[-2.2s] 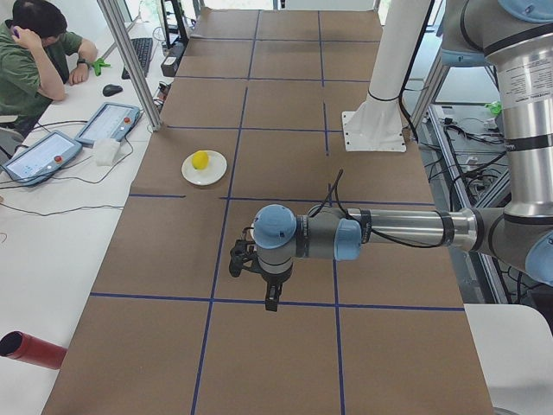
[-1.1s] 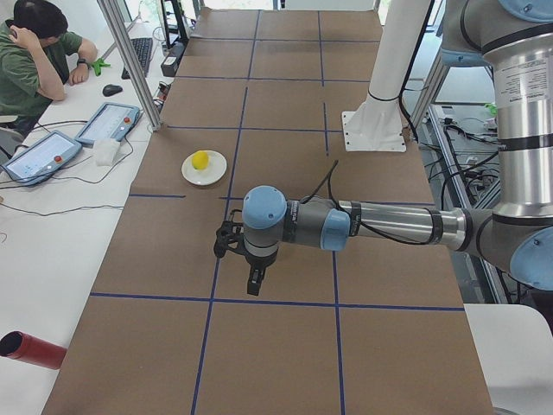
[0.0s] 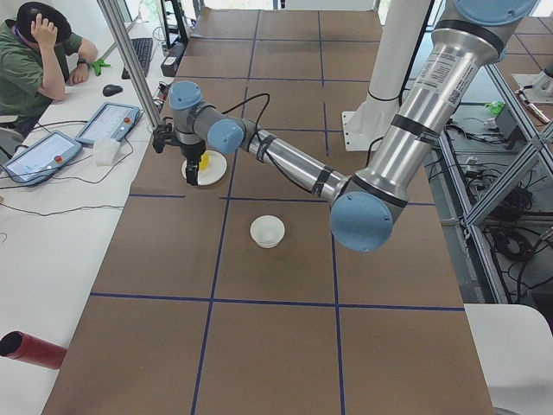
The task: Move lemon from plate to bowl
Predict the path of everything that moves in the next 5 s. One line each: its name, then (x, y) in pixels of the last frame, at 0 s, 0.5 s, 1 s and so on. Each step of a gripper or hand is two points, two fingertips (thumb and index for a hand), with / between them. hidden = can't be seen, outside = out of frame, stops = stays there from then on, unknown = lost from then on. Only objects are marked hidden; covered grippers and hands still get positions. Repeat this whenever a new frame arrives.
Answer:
yellow lemon: (200, 160) (200, 160) (200, 160) (200, 160) (200, 160) (200, 160) (200, 160) (200, 160) (200, 156) (199, 145) (204, 141)
human hand on the left: (33, 27)/(39, 14) (30, 27)/(36, 15) (31, 28)/(35, 17) (31, 30)/(33, 20) (51, 39)/(56, 34) (72, 49)/(78, 49) (86, 55)/(95, 59) stops
robot's left gripper: (194, 184)/(198, 162) (184, 161)/(185, 142) (184, 153)/(180, 137) (195, 156)/(183, 144) (204, 155)/(188, 146) (206, 159)/(190, 151) (204, 161)/(188, 152) (208, 166)/(193, 157) (210, 163)/(199, 156) (201, 150)/(191, 141) (207, 146)/(204, 133)

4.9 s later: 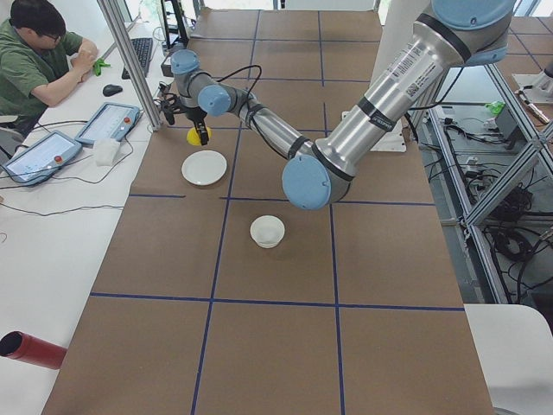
yellow lemon: (199, 136) (228, 164) (248, 191) (253, 214) (260, 226) (268, 225) (270, 228) (270, 230) hidden hidden hidden
robot's left gripper: (204, 144)/(200, 132) (228, 167)/(230, 153) (251, 209)/(254, 194) (252, 234)/(254, 219) (262, 236)/(264, 221) (268, 235)/(271, 220) (271, 229)/(276, 207) (248, 240)/(257, 218) (243, 280)/(253, 254) (261, 307)/(268, 275) (263, 309)/(269, 277)

